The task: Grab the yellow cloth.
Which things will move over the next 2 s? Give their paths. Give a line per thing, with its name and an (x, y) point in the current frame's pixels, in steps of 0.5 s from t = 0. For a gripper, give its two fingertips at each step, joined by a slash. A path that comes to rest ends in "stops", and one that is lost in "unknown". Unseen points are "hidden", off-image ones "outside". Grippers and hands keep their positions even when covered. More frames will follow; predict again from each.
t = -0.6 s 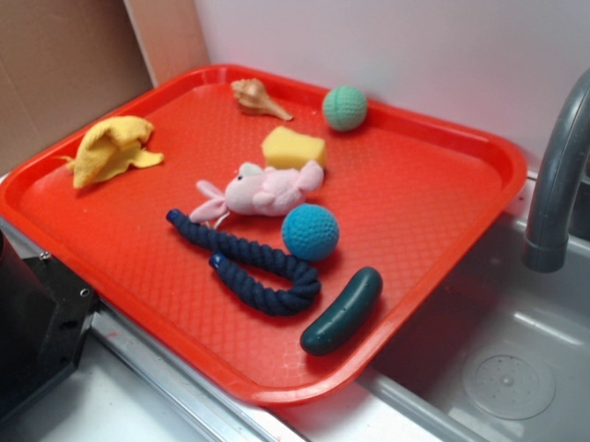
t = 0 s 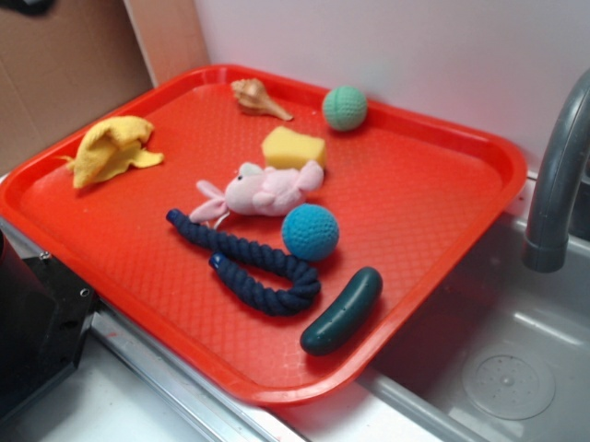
robot gripper: (29, 9)/(0, 0) (87, 88)/(23, 78) (140, 131)/(63, 125) (143, 150)/(83, 141) (145, 162)/(96, 150)

